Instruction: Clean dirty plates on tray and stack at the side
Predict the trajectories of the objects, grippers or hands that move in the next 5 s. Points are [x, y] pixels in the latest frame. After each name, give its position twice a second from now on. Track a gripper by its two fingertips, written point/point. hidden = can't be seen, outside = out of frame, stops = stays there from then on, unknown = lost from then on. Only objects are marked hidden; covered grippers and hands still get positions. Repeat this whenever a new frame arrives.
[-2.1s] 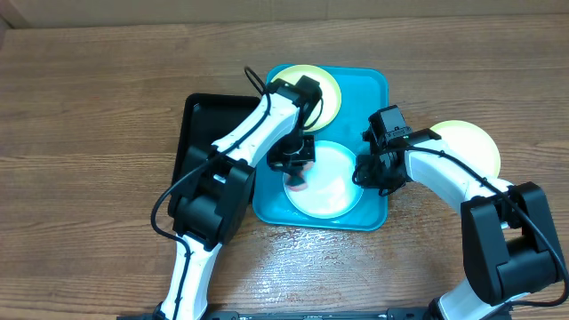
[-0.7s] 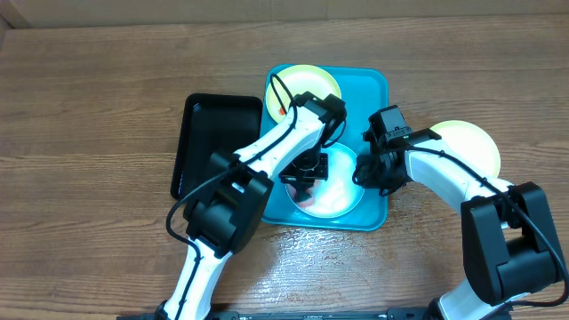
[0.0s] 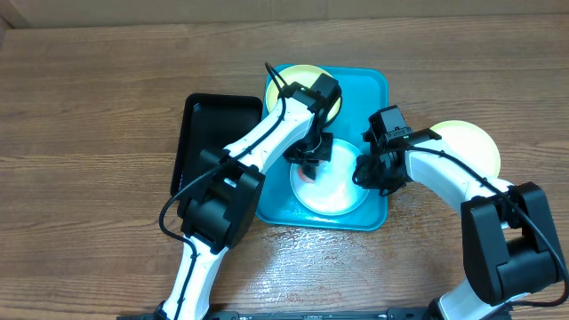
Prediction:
light blue plate: [330, 177] [329, 180] [328, 182] [327, 185] [324, 185] [322, 183] [321, 183] [321, 183] [306, 169] [280, 146] [255, 124]
green and pink sponge: [308, 169] [316, 179] [324, 189] [333, 199] [308, 194] [295, 176] [261, 153] [228, 159] [220, 167] [220, 165] [220, 163]
robot's left gripper: [313, 165]/[314, 165] [337, 182]/[338, 182] [338, 191]/[338, 191] [332, 199]/[332, 198] [300, 194]/[300, 194] [285, 176]/[285, 176] [275, 144]/[275, 144] [217, 155]/[217, 155] [195, 155]/[236, 145] [136, 133]/[183, 109] [132, 135]/[180, 112]
robot's right gripper: [362, 182]/[369, 182] [362, 182]/[369, 182] [362, 182]/[369, 182] [363, 182]/[369, 182] [361, 183]/[367, 183] [359, 183]/[365, 183] [360, 184]/[366, 184] [359, 184]/[366, 184] [362, 183]/[362, 183] [367, 138]/[367, 138] [297, 111]/[297, 111]

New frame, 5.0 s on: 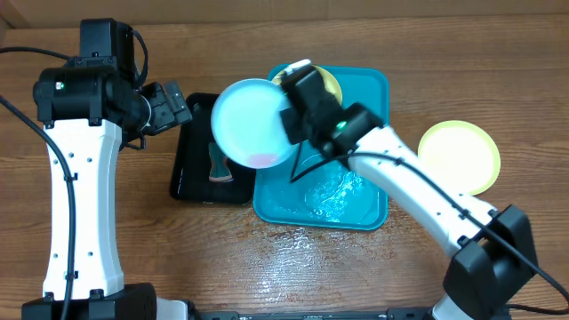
light blue plate: [255, 124] [232, 117] [225, 111] [222, 111] [218, 113] [214, 115] [245, 106] [304, 103] [390, 118] [455, 148] [459, 156]
robot's right gripper: [297, 111]/[297, 111] [279, 103]/[279, 103] [272, 103]/[272, 103] [261, 106]/[261, 106] [253, 112]/[253, 112] [251, 110]/[251, 110] [280, 103]/[280, 103] [350, 105]/[350, 105] [454, 119]/[454, 119] [478, 183]/[479, 184] [448, 149]/[460, 160]

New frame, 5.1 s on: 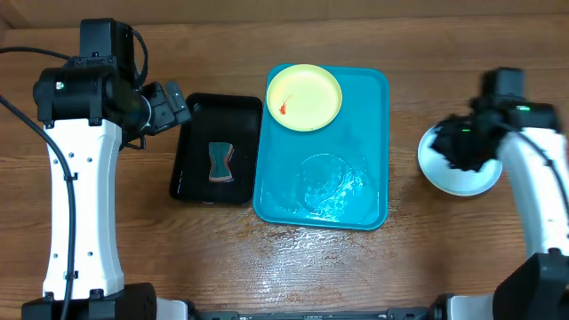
yellow plate: [304, 98] [304, 98] [304, 98] [308, 109] [314, 128] [321, 146] [324, 154] stops
robot's left gripper: [132, 135]/[180, 112] [132, 135]/[180, 112] [132, 135]/[180, 112] [132, 135]/[180, 112] [132, 135]/[180, 112] [132, 132]/[180, 109] [166, 141]/[211, 123] [206, 172]/[224, 167] [219, 170]/[219, 170] [218, 172]/[218, 172] [216, 162]/[217, 162]
robot's right gripper: [424, 148]/[438, 156] [357, 137]/[378, 140] [335, 102]/[358, 103] [345, 120]/[345, 121] [361, 149]/[361, 149] [357, 167]/[360, 168] [368, 138]/[378, 139] [367, 143]/[377, 143] [372, 135]/[378, 135] [373, 154]/[393, 155] [356, 166]/[371, 167]

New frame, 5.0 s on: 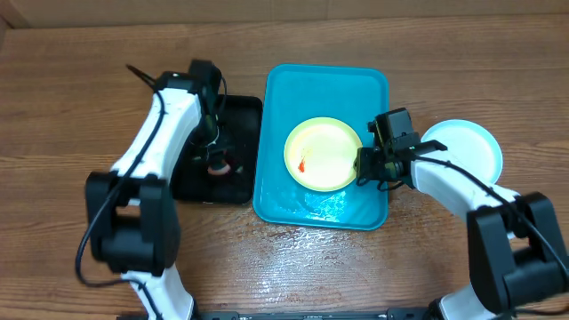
yellow plate: [324, 154] [326, 156] [321, 170] [319, 176] [319, 175] [320, 175] [319, 174] [316, 171] [320, 171] [320, 171] [314, 173]
green and pink sponge: [218, 163] [208, 153] [256, 137] [292, 156] [306, 173] [309, 182] [307, 192] [291, 174] [323, 176] [313, 186] [288, 178]
robot's left gripper: [216, 162]/[217, 162] [205, 148]/[206, 148] [234, 132]/[235, 132] [305, 159]/[305, 159] [295, 171]/[295, 171] [326, 185]/[326, 185] [300, 194]/[300, 194] [278, 172]/[279, 172] [329, 173]/[329, 173] [311, 192]/[311, 192] [277, 181]/[277, 181]
robot's right gripper: [356, 166]/[371, 167] [361, 169]/[366, 169] [357, 176]/[357, 176] [358, 176]/[358, 176] [358, 175]/[358, 175] [359, 175]/[359, 175] [357, 175]/[358, 175] [353, 175]/[353, 175] [359, 174]/[359, 174] [359, 175]/[359, 175] [353, 177]/[353, 177]

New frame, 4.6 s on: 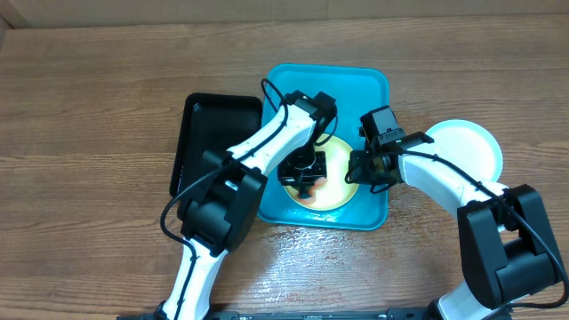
yellow plate: [319, 172] [313, 173] [315, 163] [323, 160] [323, 168] stops
green and pink sponge: [308, 188] [284, 176] [290, 155] [306, 144] [321, 157] [286, 162] [213, 137] [217, 167] [216, 164] [233, 151] [300, 161]
robot's left gripper: [302, 191]/[302, 191] [274, 177]/[274, 177] [280, 148]/[281, 148] [302, 141]/[302, 141] [324, 160]/[324, 160] [294, 160]/[294, 160] [202, 130]/[202, 130] [216, 172]/[216, 172] [214, 157]/[214, 156] [225, 145]/[226, 145] [323, 146]/[323, 146]

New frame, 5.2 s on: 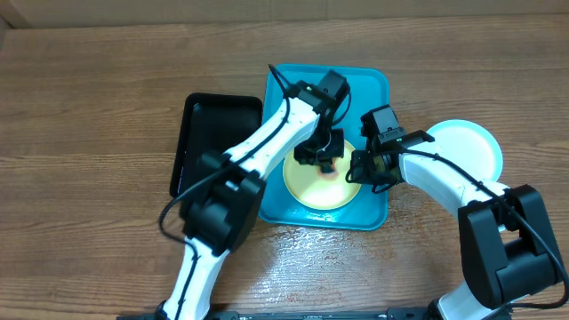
yellow plate: [323, 172] [322, 172] [320, 172] [320, 172] [320, 172] [320, 172] [321, 174] [323, 176] [303, 162] [235, 140] [221, 136]
green and pink sponge: [326, 164] [295, 171] [293, 165] [292, 170] [292, 175] [274, 164] [242, 153] [224, 171] [218, 167] stops
robot's left gripper: [327, 165]/[327, 165] [289, 172]/[289, 172] [296, 166]/[296, 166] [337, 182]/[338, 182] [302, 196]/[302, 196] [281, 157]/[281, 157] [205, 148]/[205, 147] [207, 173]/[223, 168] [167, 123]/[211, 105] [141, 91]/[189, 66] [141, 100]/[189, 75]
robot's right gripper: [361, 175]/[361, 175] [361, 175]/[361, 175] [359, 177]/[359, 177] [361, 176]/[361, 176] [360, 177]/[360, 177] [359, 177]/[359, 177] [360, 177]/[360, 177] [360, 178]/[360, 178] [362, 138]/[362, 138] [276, 114]/[276, 114] [268, 119]/[268, 119]

